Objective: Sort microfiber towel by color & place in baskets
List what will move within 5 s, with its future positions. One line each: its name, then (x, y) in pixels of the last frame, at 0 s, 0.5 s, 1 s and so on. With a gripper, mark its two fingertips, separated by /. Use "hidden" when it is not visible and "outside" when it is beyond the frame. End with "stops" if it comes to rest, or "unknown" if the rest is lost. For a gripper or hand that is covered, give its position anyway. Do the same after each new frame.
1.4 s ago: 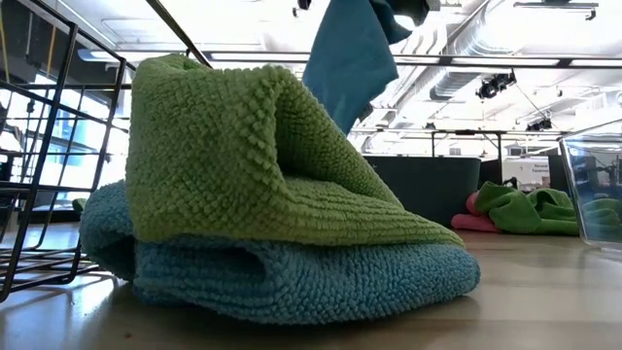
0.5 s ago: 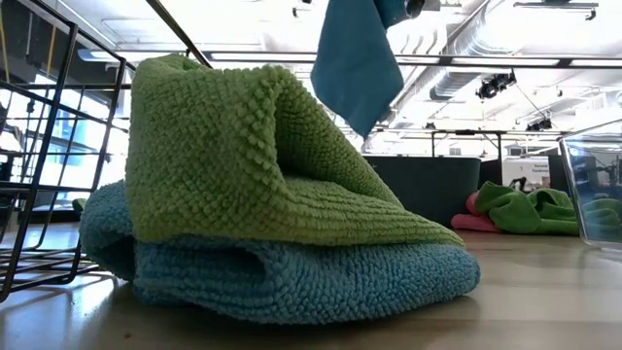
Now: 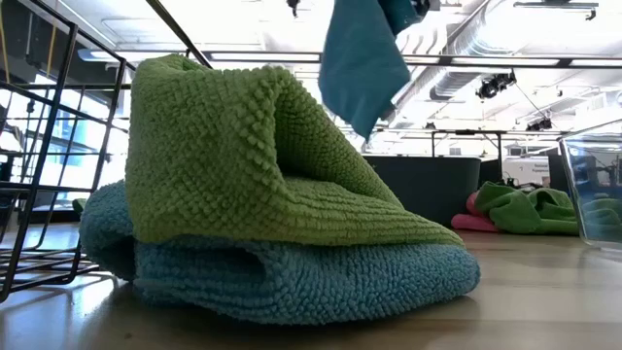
blue microfiber towel: (365, 55) (455, 44) (545, 32) (600, 31) hidden hidden hidden (617, 46) hidden hidden hidden
robot's left gripper: outside (294, 4)/outside (287, 37)/(290, 23) stops

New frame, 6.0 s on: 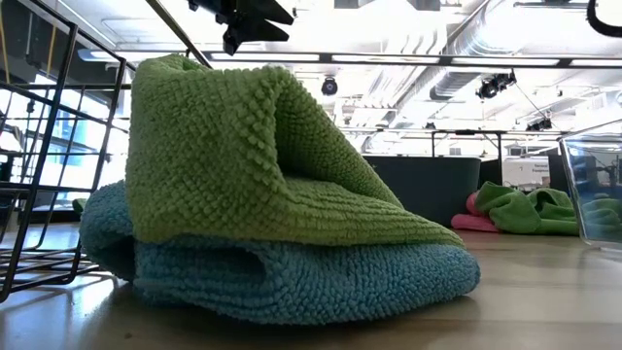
robot's left gripper: (288, 37)/(292, 24) (288, 37)/(292, 24) (288, 35)/(292, 23) (267, 8)/outside (249, 15)/outside outside (226, 13)/outside (153, 101)/(166, 96) (154, 153)/(165, 152) (156, 167)/(170, 167) (157, 183)/(172, 185)
robot's right gripper: outside outside outside (543, 6)/(543, 36) outside/(407, 25) outside/(357, 7) outside outside/(343, 2) outside/(343, 13) outside/(348, 24) (348, 1)/(355, 36)

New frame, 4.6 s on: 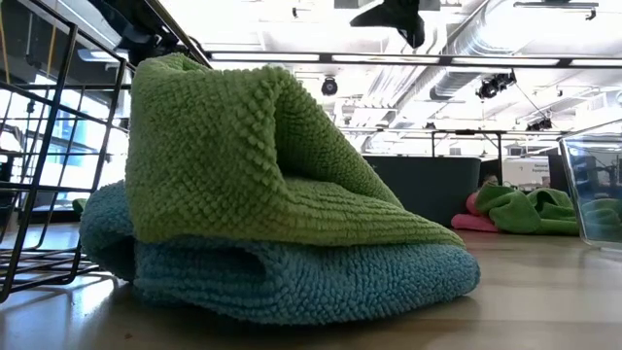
green microfiber towel: (151, 202) (151, 202) (151, 202) (159, 166) (174, 105) (182, 60) (181, 40) (184, 17) hidden (5, 34) (47, 63)
robot's left gripper: (157, 167)/(171, 168) (158, 184)/(173, 187) (151, 192)/(158, 194) (162, 152)/(162, 152) (161, 62)/(161, 62) outside outside outside outside outside outside
robot's right gripper: outside/(349, 24) (348, 1)/(356, 36) (348, 1)/(356, 36) outside/(357, 32) (350, 3)/(357, 36) (348, 9)/(357, 39) (348, 10)/(358, 40) (365, 11)/(373, 39) (390, 4)/(393, 32) (387, 11)/(394, 37) (386, 13)/(394, 39)

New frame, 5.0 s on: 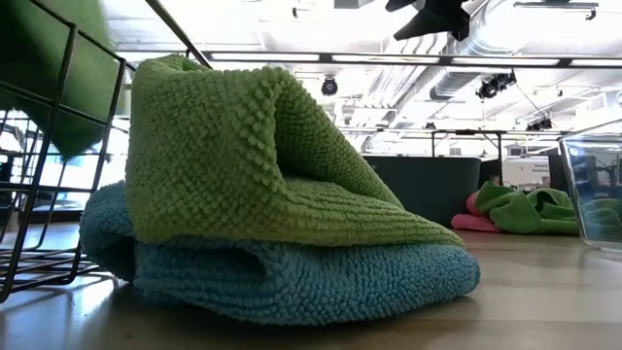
green microfiber towel: (47, 63) (49, 102) (21, 175) (23, 201) (24, 214) stops
robot's left gripper: outside outside outside outside outside outside outside outside outside outside (203, 8)/outside
robot's right gripper: (386, 13)/(394, 39) (385, 13)/(395, 39) (386, 13)/(395, 39) (386, 13)/(394, 39) (386, 13)/(394, 39) (386, 13)/(394, 39) (384, 17)/(393, 42) (381, 23)/(390, 48) (370, 5)/(379, 33) outside/(364, 6) outside

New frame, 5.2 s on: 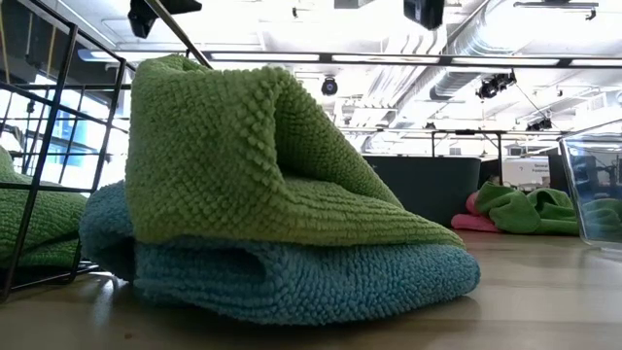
light green microfiber towel: (258, 165) (258, 165) (259, 163) (270, 147) (295, 109) (330, 66) (376, 16) (329, 3) (322, 3) (316, 3) (299, 6)
robot's left gripper: (203, 7)/outside (204, 7)/outside (204, 8)/outside (203, 14)/outside (202, 14)/outside (202, 15)/outside (202, 16)/outside outside outside outside outside
robot's right gripper: outside outside/(297, 24) (287, 92)/(267, 109) (288, 196)/(267, 188) (280, 166)/(278, 166) (351, 4)/(350, 5) outside outside outside outside outside

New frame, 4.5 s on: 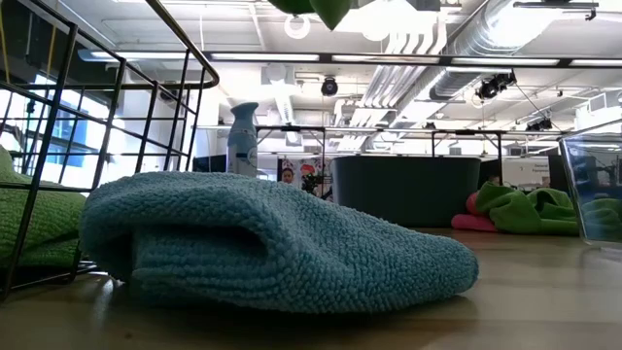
light green microfiber towel: (316, 3) (299, 6) (282, 10) (217, 16) (78, 27) hidden hidden hidden (3, 131) stops
robot's left gripper: outside outside outside outside outside outside outside outside outside outside (225, 9)/outside
robot's right gripper: outside outside outside outside (411, 7)/(418, 21) (412, 13)/(423, 25) (416, 17)/(427, 28) (419, 20)/(429, 30) (420, 20)/(429, 30) (419, 19)/(429, 30) (459, 63)/(479, 73)

